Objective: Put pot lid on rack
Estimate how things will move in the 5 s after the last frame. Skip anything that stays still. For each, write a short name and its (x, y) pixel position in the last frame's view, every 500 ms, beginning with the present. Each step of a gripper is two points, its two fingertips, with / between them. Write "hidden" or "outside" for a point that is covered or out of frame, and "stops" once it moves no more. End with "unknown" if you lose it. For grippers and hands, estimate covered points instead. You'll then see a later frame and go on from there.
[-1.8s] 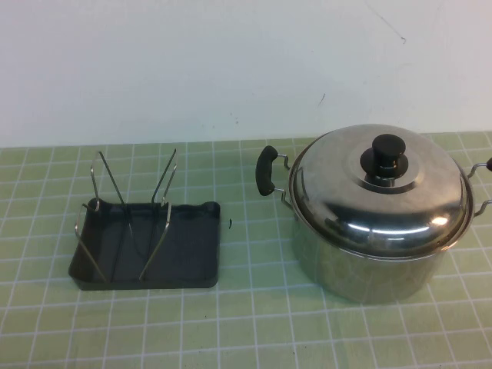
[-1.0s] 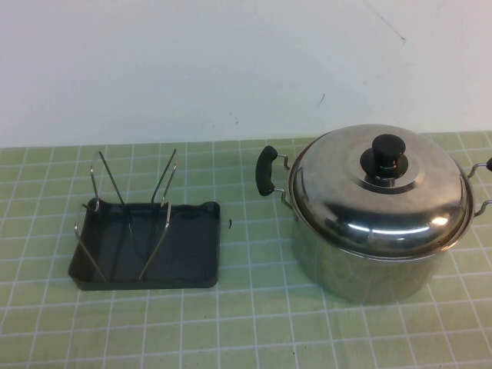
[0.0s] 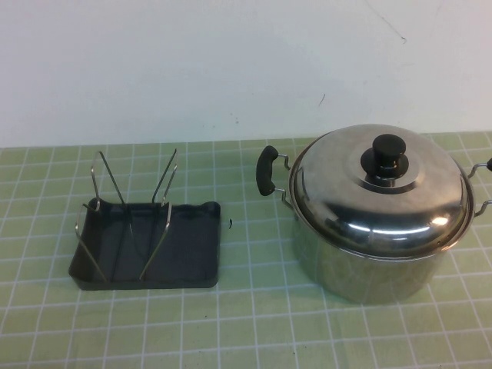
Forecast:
steel pot lid with black knob: (381, 188) (381, 188) (381, 188) (381, 188) (381, 188) (381, 188) (380, 183) (371, 155) (368, 160) (369, 167) (371, 165)
robot's left gripper: outside outside outside outside outside outside outside outside outside outside (147, 238)/(162, 231)
robot's right gripper: outside outside outside outside (410, 125)/(448, 109) (361, 136)/(392, 121) (366, 141)/(390, 131) (384, 61)/(411, 46) (349, 105)/(371, 77) stops

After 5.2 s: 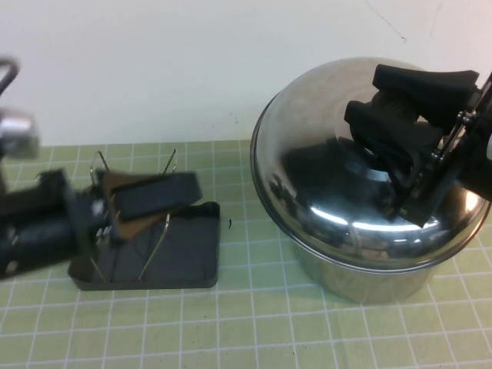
steel pot lid with black knob: (371, 165) (352, 129) (314, 97) (254, 82) (148, 125) (145, 160) (138, 181) (134, 186) (130, 190) (126, 193) (126, 193)
robot's left gripper: (181, 196)/(195, 180) (307, 135)/(326, 121) (340, 101)/(347, 97) (238, 29)/(246, 29) (177, 133)/(185, 135) (178, 165)/(186, 166) (163, 169)/(194, 178) (77, 143)/(79, 144) outside outside outside
robot's right gripper: (351, 106)/(374, 77) (361, 80)/(386, 51) (364, 77)/(397, 42) (378, 58)/(423, 6) (385, 53)/(433, 1) (381, 62)/(431, 13) (385, 61)/(433, 15) outside outside outside outside

